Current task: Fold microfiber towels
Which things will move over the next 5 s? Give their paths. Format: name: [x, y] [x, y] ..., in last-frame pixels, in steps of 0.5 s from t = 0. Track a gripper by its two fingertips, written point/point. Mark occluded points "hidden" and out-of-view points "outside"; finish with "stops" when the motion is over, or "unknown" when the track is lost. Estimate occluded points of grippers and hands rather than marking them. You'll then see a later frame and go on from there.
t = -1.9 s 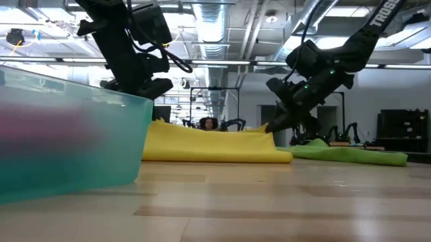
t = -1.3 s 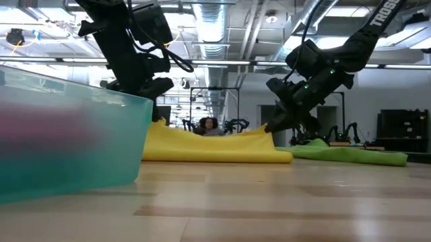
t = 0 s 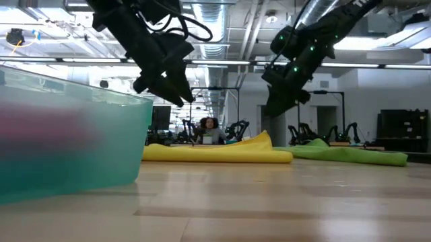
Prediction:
translucent teal plastic bin: [69, 136] [69, 136] [69, 136] [69, 136] [69, 136] [70, 136] [72, 136] [74, 136] [75, 136] [77, 133] [84, 129]
robot's left gripper: [183, 105]/[192, 102] [203, 70]/[207, 63] [157, 68]/[154, 59] [152, 104]/[150, 100] [138, 130]/[134, 132] [135, 147]/[129, 151] [135, 149]/[132, 153] [131, 153]/[131, 153] [149, 136]/[149, 137] [145, 143]/[142, 147] [141, 161]/[137, 166]
robot's right gripper: [267, 114]/[273, 117] [282, 72]/[284, 76] [321, 83]/[318, 89] [316, 115]/[309, 118] [294, 124]/[284, 124] [288, 147]/[280, 145] [290, 162]/[283, 160] [290, 161]/[288, 160] stops

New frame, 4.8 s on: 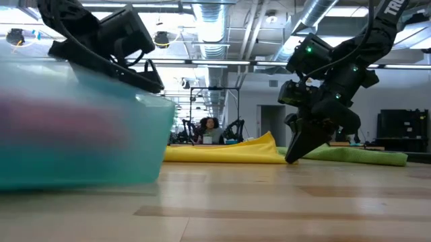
yellow microfiber towel: [215, 152] [215, 152] [214, 150] [212, 144] [210, 141] [210, 141] [210, 142] [209, 146] [207, 148] stops
translucent teal plastic bin: [82, 128] [87, 132] [90, 134] stops
robot's left gripper: [143, 156]/[137, 161] [137, 164]/[136, 165] [141, 149]/[141, 149] [145, 134]/[145, 134] [147, 127]/[147, 127] [151, 132]/[151, 132] [154, 132]/[155, 132] [154, 133]/[154, 133] [153, 132]/[155, 134] [158, 117]/[165, 119] [151, 130]/[154, 127]
robot's right gripper: [290, 161]/[289, 161] [290, 161]/[289, 161] [290, 142]/[290, 142] [269, 123]/[269, 123] [263, 120]/[263, 120] [261, 118]/[261, 118] [262, 120]/[262, 120] [252, 132]/[253, 132] [255, 133]/[256, 132] [250, 122]/[252, 123] [249, 119]/[251, 120]

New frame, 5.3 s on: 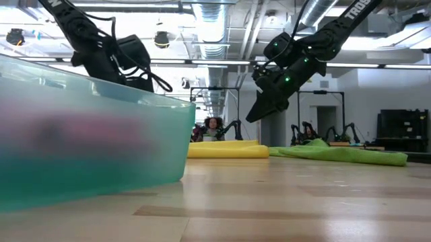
robot's left gripper: [140, 139]/[143, 139] [139, 144]/[143, 144] [141, 149]/[144, 149] [144, 144]/[145, 144] [139, 154]/[142, 154] [141, 154]/[142, 154] [144, 146]/[144, 146] [141, 142]/[147, 141] [141, 156]/[149, 156] [145, 151]/[147, 151] [160, 133]/[160, 133]

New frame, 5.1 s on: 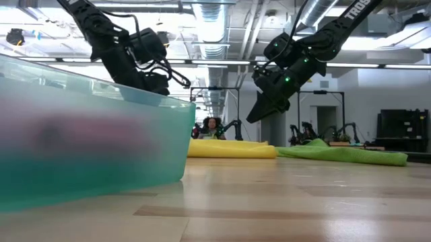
yellow microfiber towel: [217, 148] [207, 148] [205, 149] [205, 150] [205, 151] [211, 149] [224, 150] [239, 153] [254, 155] [261, 158] [264, 158]
robot's left gripper: [159, 132]/[159, 132] [151, 134]/[151, 134] [154, 131]/[159, 132] [170, 109]/[176, 107] [173, 142]/[174, 142] [170, 160]/[170, 160] [178, 166]/[178, 166] [183, 164]/[183, 164] [208, 134]/[210, 132] [244, 145]/[244, 144] [256, 163]/[257, 163]
robot's right gripper: [249, 120]/[251, 121] [251, 121]/[253, 123] [245, 117]/[247, 119] [244, 140]/[247, 142] [247, 153]/[251, 155] [251, 156]/[255, 158] [265, 165]/[269, 167] [313, 166]/[317, 168] [303, 132]/[308, 135] [300, 154]/[305, 155] [313, 133]/[322, 137]

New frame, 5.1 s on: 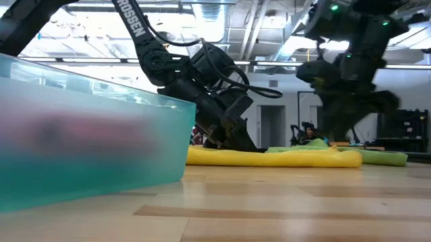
yellow microfiber towel: [264, 158] [264, 158] [256, 153] [251, 149] stops
robot's left gripper: [256, 163]/[256, 163] [256, 164]/[256, 163] [256, 164]/[256, 164] [253, 161]/[254, 161] [235, 121]/[235, 121] [245, 130]/[245, 130] [247, 145]/[247, 145] [251, 148]/[251, 148] [248, 162]/[248, 162] [245, 131]/[245, 131] [245, 156]/[245, 156]
robot's right gripper: [325, 134]/[336, 138] [330, 163]/[354, 166] [322, 161]/[324, 162] [295, 136]/[296, 137] [293, 131]/[294, 131] [294, 131]/[295, 132] [298, 133]/[300, 134] stops

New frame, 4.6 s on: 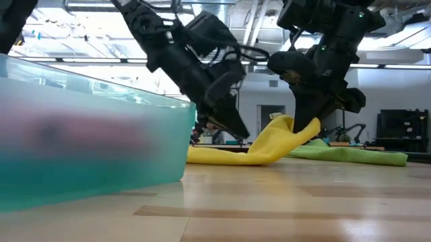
yellow microfiber towel: [251, 147] [250, 149] [249, 146] [246, 143] [244, 142] [242, 141] [240, 141] [231, 141] [228, 143] [230, 143] [233, 144]
robot's left gripper: [246, 137]/[246, 137] [246, 162]/[246, 162] [237, 145]/[237, 145] [185, 128]/[185, 128] [176, 148]/[176, 148] [190, 159]/[190, 159] [200, 152]/[200, 152] [201, 150]/[201, 150] [203, 135]/[203, 135] [179, 147]/[179, 147] [192, 163]/[192, 163]
robot's right gripper: [297, 133]/[298, 134] [296, 134]/[298, 134] [295, 127]/[297, 128] [289, 119]/[291, 120] [288, 118]/[290, 119] [272, 108]/[273, 110] [261, 108]/[262, 110] [243, 108]/[245, 109] [242, 119]/[244, 121] stops

